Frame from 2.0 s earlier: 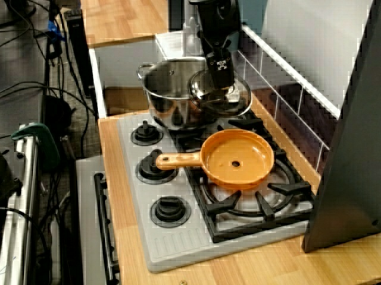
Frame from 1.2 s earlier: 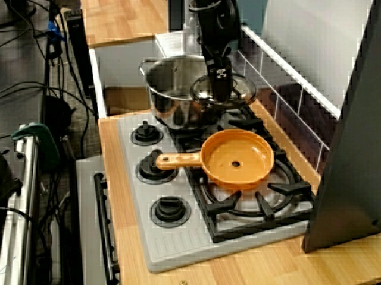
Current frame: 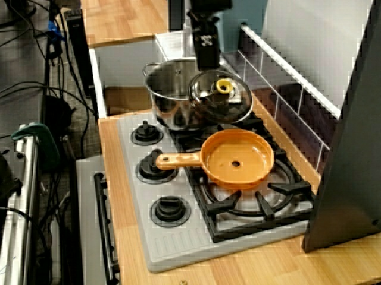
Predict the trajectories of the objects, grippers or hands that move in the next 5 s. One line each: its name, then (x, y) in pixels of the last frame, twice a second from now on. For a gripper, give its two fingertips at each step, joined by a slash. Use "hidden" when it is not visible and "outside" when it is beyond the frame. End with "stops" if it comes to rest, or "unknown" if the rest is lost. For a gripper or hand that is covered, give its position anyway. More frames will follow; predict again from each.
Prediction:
black robot gripper: (209, 69)/(205, 52) (177, 89)/(176, 70) (159, 116)/(158, 95) (169, 142)/(167, 119) (177, 158)/(174, 134) (184, 171)/(179, 147) (184, 176)/(179, 152) (182, 182)/(178, 159) (178, 180)/(176, 166) (174, 176)/(172, 164) (170, 172)/(168, 161)

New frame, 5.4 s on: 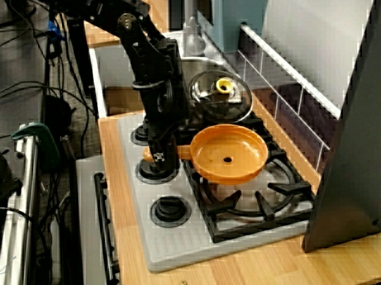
orange frying pan: (221, 154) (222, 142) (220, 121) (214, 91) (212, 64) (207, 31) (196, 16) (189, 23) (192, 33) (194, 40) (195, 48)
black robot gripper: (167, 170)/(165, 158) (167, 157)/(165, 146) (164, 135)/(163, 124) (159, 106)/(158, 96) (161, 81)/(160, 71) (161, 49)/(160, 40) (155, 35)/(154, 27) (152, 42)/(151, 33) (156, 52)/(156, 43) (158, 59)/(157, 50) (160, 66)/(159, 57)

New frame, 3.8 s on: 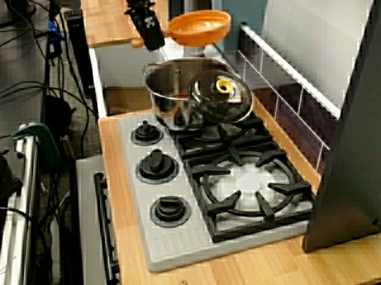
orange frying pan: (192, 30) (193, 37) (195, 45) (196, 53) (194, 58) (192, 61) stops
glass lid with yellow knob: (221, 97) (221, 97) (221, 97) (221, 97) (232, 117) (244, 139) (245, 147) (246, 155) (247, 160) stops
black robot gripper: (155, 49)/(155, 40) (157, 56)/(157, 47) (159, 63)/(158, 54) (162, 70)/(160, 62) (162, 76)/(160, 66) (162, 79)/(160, 68) (162, 75)/(160, 62) (162, 71)/(161, 56) (163, 70)/(162, 54) (166, 74)/(164, 57) (180, 100)/(178, 80)

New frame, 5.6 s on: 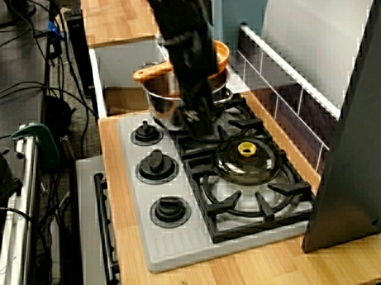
black robot gripper: (202, 137)/(198, 115) (230, 158)/(224, 135) (242, 162)/(235, 139) (246, 163)/(240, 139) (248, 160)/(242, 137) (250, 157)/(243, 135) (251, 159)/(244, 137) (252, 162)/(245, 140) (250, 162)/(245, 143) (248, 162)/(244, 147) (245, 162)/(242, 151)

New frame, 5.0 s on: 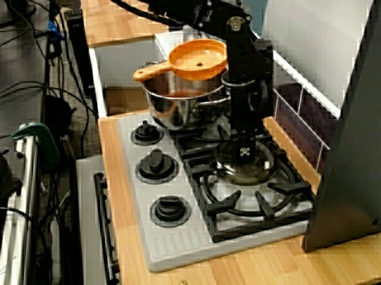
glass lid with yellow knob: (243, 161) (240, 151) (236, 140) (229, 124) (221, 99) (210, 78) (198, 59) (187, 40) (190, 31) (195, 28) (195, 39)
black robot gripper: (245, 162)/(242, 151) (239, 150)/(237, 140) (234, 138)/(232, 128) (227, 120)/(225, 110) (219, 97)/(217, 88) (206, 75)/(204, 67) (194, 55)/(193, 47) (184, 37)/(183, 29) (187, 29)/(186, 21) (192, 25)/(191, 18) (193, 36)/(191, 28)

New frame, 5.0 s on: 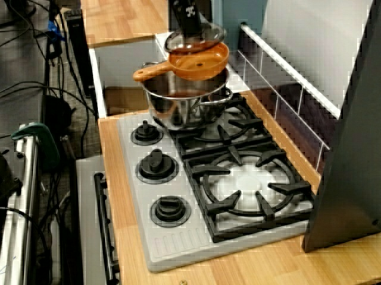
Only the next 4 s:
glass lid with yellow knob: (195, 39) (192, 45) (192, 45) (193, 46) (195, 49) (196, 51) stops
black robot gripper: (193, 36)/(191, 28) (189, 42)/(188, 34) (190, 42)/(188, 34) (191, 43)/(190, 35) (193, 45)/(191, 36) (195, 47)/(193, 38) (194, 48)/(191, 35) (179, 45)/(176, 29) (167, 51)/(165, 35)

